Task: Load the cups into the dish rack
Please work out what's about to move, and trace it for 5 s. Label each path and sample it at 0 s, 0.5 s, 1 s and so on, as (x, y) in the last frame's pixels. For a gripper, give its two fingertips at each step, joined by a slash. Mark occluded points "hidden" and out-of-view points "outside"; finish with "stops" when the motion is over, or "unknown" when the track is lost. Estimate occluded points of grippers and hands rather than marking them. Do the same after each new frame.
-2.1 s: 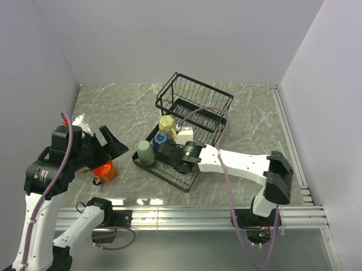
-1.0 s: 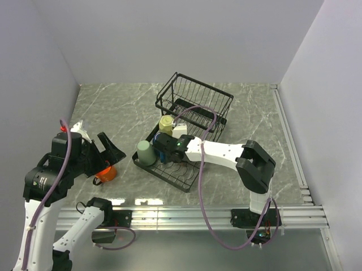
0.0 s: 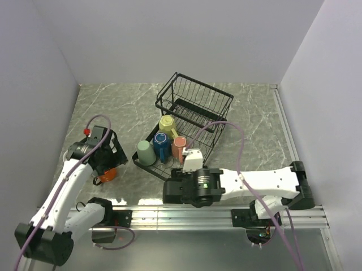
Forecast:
orange mug with black handle: (105, 172) (105, 171) (106, 167) (109, 159) (121, 133) (130, 118) (130, 111) (128, 105) (128, 99) (129, 97) (132, 98)
sage green cup: (146, 153) (146, 153) (146, 153) (146, 153) (147, 154) (154, 160) (154, 160) (154, 160) (152, 156) (147, 153) (148, 153)
robot's left gripper: (104, 173)/(124, 163) (104, 164)/(122, 154) (112, 163)/(124, 157) (117, 158)/(118, 158) (130, 130)/(131, 130) (133, 112)/(133, 111) (132, 104)/(133, 103) (130, 96)/(130, 95) (131, 88)/(131, 87) (131, 89)/(131, 88) (136, 84)/(136, 83)
robot's right gripper: (178, 187)/(196, 186) (187, 189)/(204, 190) (189, 191)/(206, 191) (190, 191)/(205, 191) (186, 179)/(203, 179) (185, 170)/(201, 169) (177, 164)/(191, 162) (153, 167)/(153, 167) (153, 163)/(153, 163) (153, 160)/(153, 160) (143, 143)/(159, 138)

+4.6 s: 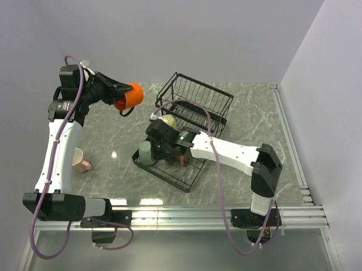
orange mug with black handle: (129, 97) (134, 99) (138, 100) (137, 99) (134, 97) (134, 101) (144, 121) (147, 110) (149, 94) (158, 91) (181, 85)
robot's left gripper: (131, 88)/(132, 87) (137, 86)/(137, 85) (134, 92)/(133, 91) (131, 92)/(130, 91) (128, 90)/(127, 89) (127, 94)/(126, 93) (140, 110)/(139, 109) (146, 100)/(146, 99) (145, 84)/(144, 83) (151, 82)/(150, 81) (182, 73)/(182, 72)
robot's right gripper: (153, 158)/(153, 158) (144, 137)/(160, 132) (140, 134)/(156, 127) (139, 120)/(155, 111) (132, 115)/(141, 107) (134, 118)/(138, 115) (159, 127)/(161, 126) (165, 105)/(172, 100) (159, 121)/(168, 114) (149, 114)/(160, 107) (181, 99)/(185, 97)

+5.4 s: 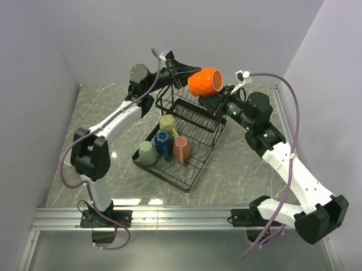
orange mug with black handle: (205, 82) (211, 90) (220, 88) (207, 88) hidden hidden hidden hidden (209, 105) stops
robot's left gripper: (203, 73)/(202, 72) (206, 91)/(206, 81) (186, 93)/(191, 81) (146, 90)/(155, 81) (128, 114)/(138, 106) (125, 123)/(136, 115) (125, 124)/(135, 117) (120, 131)/(131, 124) (95, 138)/(106, 129) (80, 140)/(90, 131) (75, 150)/(84, 142)
robot's right gripper: (200, 98)/(202, 97) (209, 104)/(211, 104) (217, 102)/(218, 102) (205, 97)/(207, 98) (207, 105)/(208, 106) (202, 114)/(204, 115) (196, 112)/(207, 118) (193, 118)/(205, 124) (206, 125)/(220, 128) (205, 156)/(217, 155) (203, 154)/(215, 152)

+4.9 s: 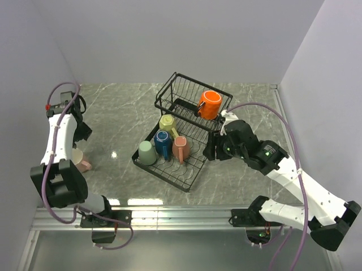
light pink faceted mug: (79, 161) (79, 161) (73, 159) (89, 141) (97, 126) (101, 99) (113, 96) (117, 109) (116, 109) (120, 110) (131, 114)
robot's left gripper: (75, 148)/(84, 140) (74, 155)/(78, 151) (80, 155)/(81, 154) (93, 133)/(94, 131) (101, 122)/(101, 121) (97, 87)/(97, 86) (105, 83)/(104, 81) (113, 99)/(112, 98) (111, 99)/(110, 98) (112, 104)/(111, 102) (120, 120)/(116, 108)
robot's right gripper: (204, 153)/(215, 151) (204, 155)/(216, 153) (209, 157)/(221, 156) (209, 156)/(220, 156) (201, 147)/(211, 148) (181, 140)/(192, 139) (145, 120)/(154, 117) (119, 126)/(129, 120) (113, 130)/(119, 128) (118, 132)/(119, 131) (134, 132)/(136, 131)

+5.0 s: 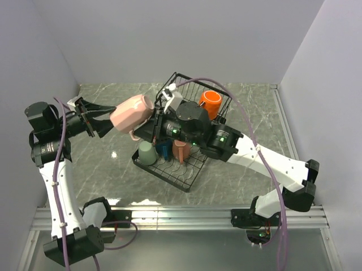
light pink faceted mug: (132, 115) (181, 74) (187, 79) (186, 85) (184, 86) (182, 88) (180, 90) (178, 91) stops
robot's left gripper: (120, 120)/(116, 108) (122, 123)/(117, 112) (121, 124)/(117, 113) (123, 132)/(120, 121) (124, 136)/(122, 125) (125, 138)/(123, 128) (125, 137)/(123, 127) (125, 137)/(122, 128) (124, 136)/(122, 126) (120, 134)/(119, 124) (116, 129)/(117, 120)
robot's right gripper: (136, 130)/(138, 130) (178, 91)/(180, 92) (186, 94)/(188, 95) (189, 103)/(191, 104) (187, 102)/(189, 103) (186, 104)/(189, 105) (178, 104)/(189, 108) (173, 106)/(185, 110) (181, 119)/(195, 120) (217, 155)/(228, 158) (218, 159)/(229, 161)

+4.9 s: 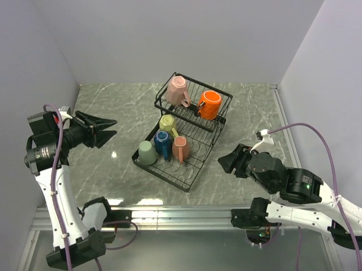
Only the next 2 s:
robot's left gripper: (116, 131)/(116, 121) (149, 123)/(155, 115) (135, 135)/(146, 135) (113, 136)/(132, 135) (108, 138)/(128, 136)
robot's right gripper: (218, 159)/(229, 161) (224, 160)/(235, 160) (237, 164)/(246, 164) (244, 167)/(251, 169) (247, 172)/(254, 174)

